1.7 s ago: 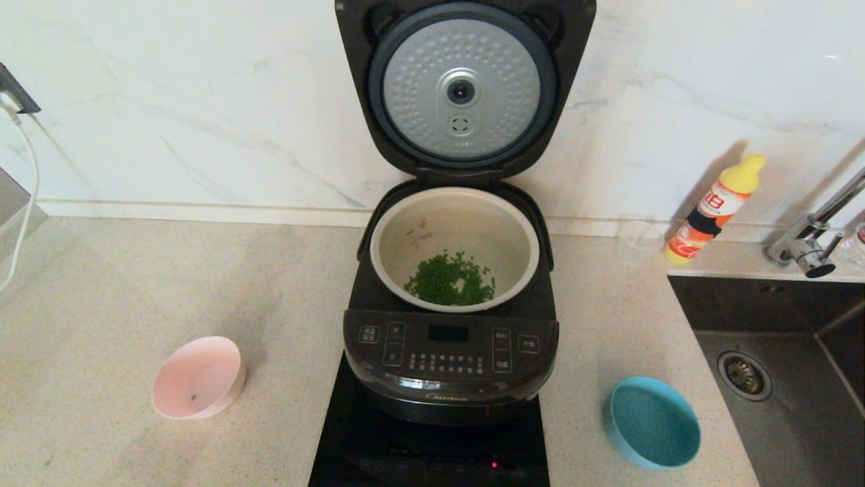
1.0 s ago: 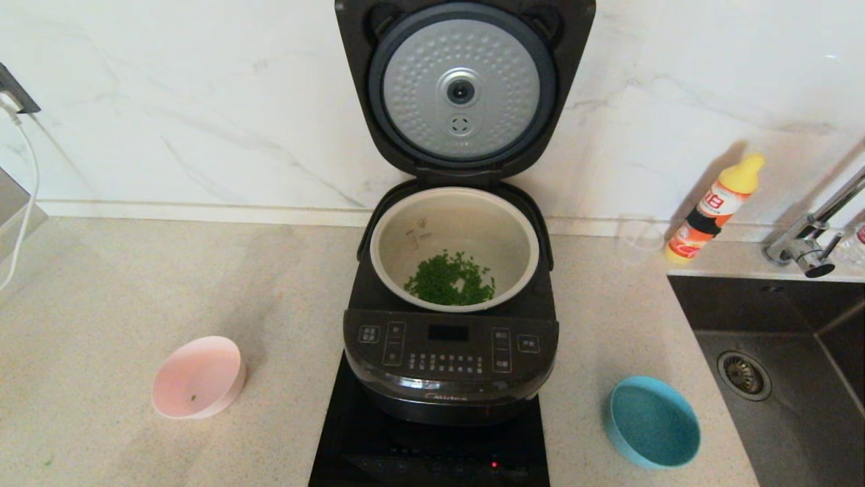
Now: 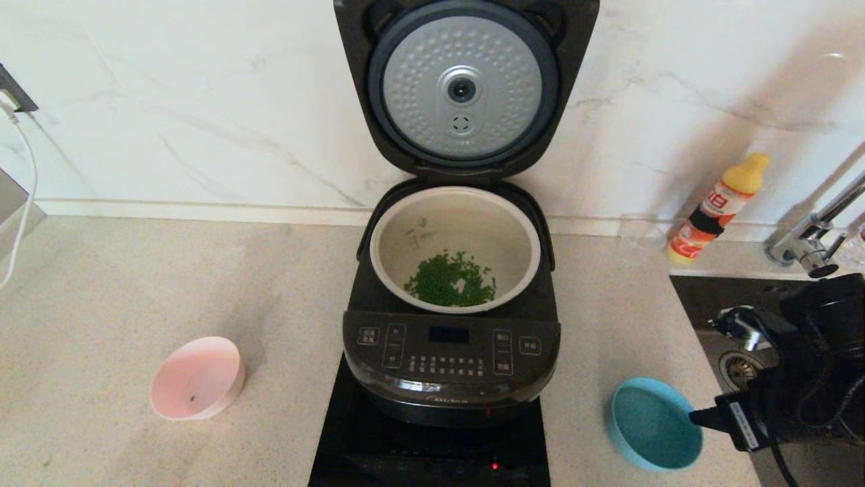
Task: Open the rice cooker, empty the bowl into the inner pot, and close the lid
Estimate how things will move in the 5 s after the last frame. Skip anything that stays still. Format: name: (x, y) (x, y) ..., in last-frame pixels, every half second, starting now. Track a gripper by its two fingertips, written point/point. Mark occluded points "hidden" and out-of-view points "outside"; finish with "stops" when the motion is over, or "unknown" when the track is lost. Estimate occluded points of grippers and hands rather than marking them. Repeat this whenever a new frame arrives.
blue plastic bowl: (653, 423) (652, 424) (652, 424) (652, 423) (656, 413) (672, 377) (677, 327) (632, 278) (569, 265) (537, 253) (511, 249)
right gripper: (688, 417)/(716, 429) (684, 417)/(707, 428) (679, 418)/(697, 427) (677, 416)/(691, 424) (683, 405)/(697, 413) (700, 369)/(714, 377) (704, 321)/(716, 329) (661, 272)/(673, 280) (599, 253)/(610, 261) (567, 242)/(578, 250) (542, 238)/(553, 245)

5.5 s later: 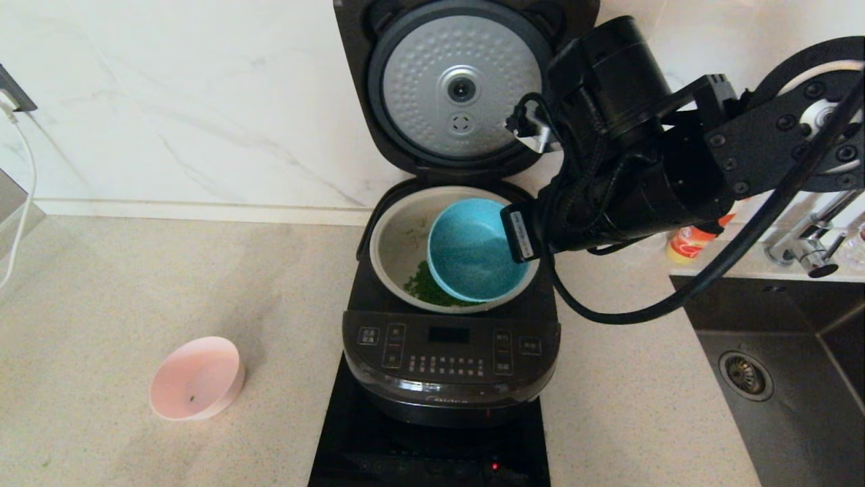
blue plastic bowl: (478, 250) (457, 253) (451, 232) (449, 209) (449, 188) (450, 172) (451, 159) (453, 147) (454, 141) (445, 152) (441, 154)
right gripper: (512, 241)/(523, 246) (488, 246)/(499, 250) (478, 229)/(489, 232) (472, 210)/(483, 212) (469, 192)/(480, 193) (468, 178)/(479, 180) (468, 170)/(478, 172) (469, 162)/(478, 164) (469, 164)/(478, 165) (459, 175)/(468, 175) (454, 179)/(463, 179)

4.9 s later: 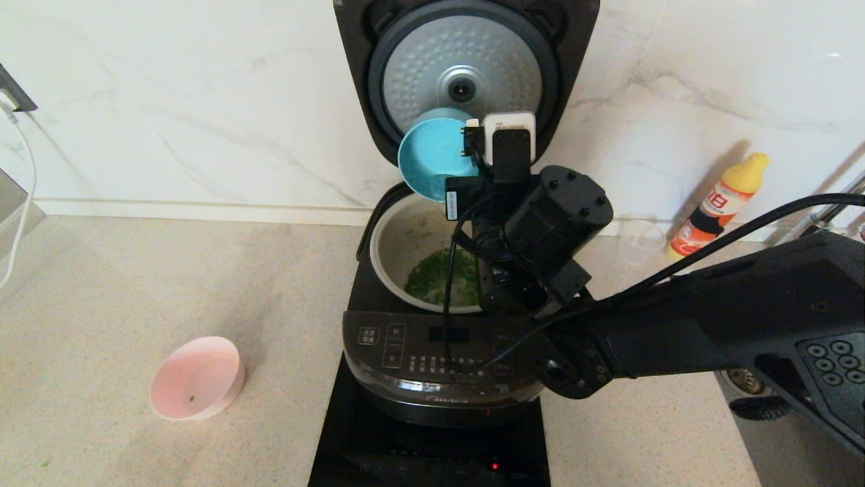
blue plastic bowl: (442, 154) (440, 154) (449, 153) (486, 154) (606, 173) (679, 261) (699, 388) (667, 406) (655, 413) stops
right gripper: (454, 179)/(464, 179) (453, 180)/(463, 180) (464, 176)/(473, 177) (504, 169)/(514, 172) (641, 178)/(653, 183) (719, 262)/(731, 268) (733, 391)/(745, 398) (697, 409)/(710, 416) (679, 414)/(693, 422) (689, 351)/(712, 363) (765, 263)/(786, 282)

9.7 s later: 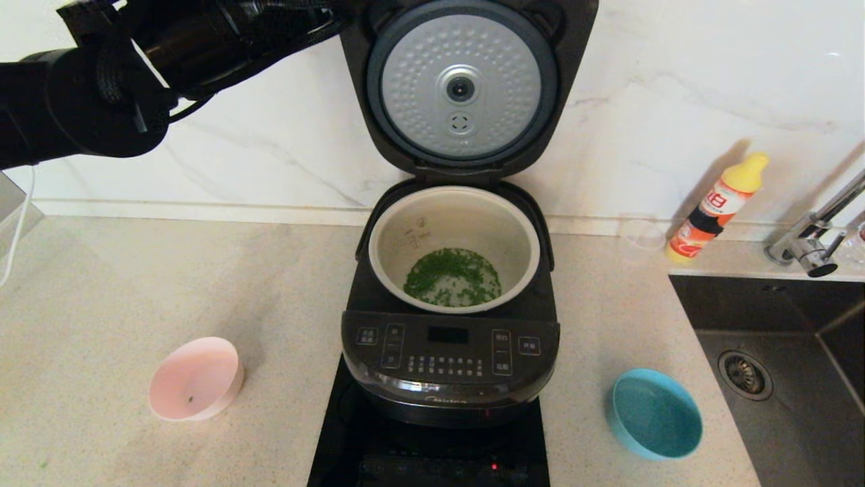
black rice cooker body: (451, 306) (450, 304) (450, 304) (450, 304) (447, 302) (431, 291) stops
left gripper: outside outside outside outside outside (392, 119)/(392, 126) (369, 66)/(370, 74) outside outside (440, 22)/(441, 28) (423, 58)/(424, 65)

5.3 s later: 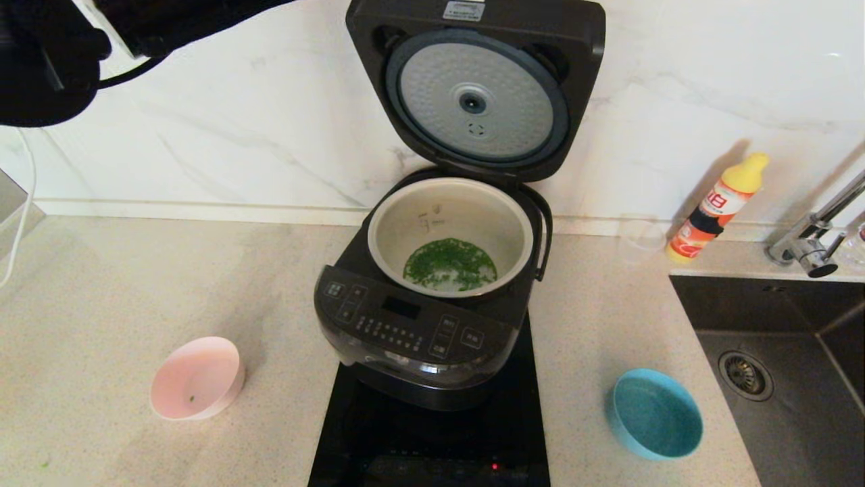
rice cooker lid: (477, 87) (477, 88) (471, 105) (458, 148) (450, 195) (466, 110) (481, 90) stops
left gripper: outside outside outside (424, 79)/(425, 87) (401, 165)/(401, 173) (378, 265)/(378, 273) (378, 238)/(379, 246) (366, 77)/(369, 88) outside outside outside

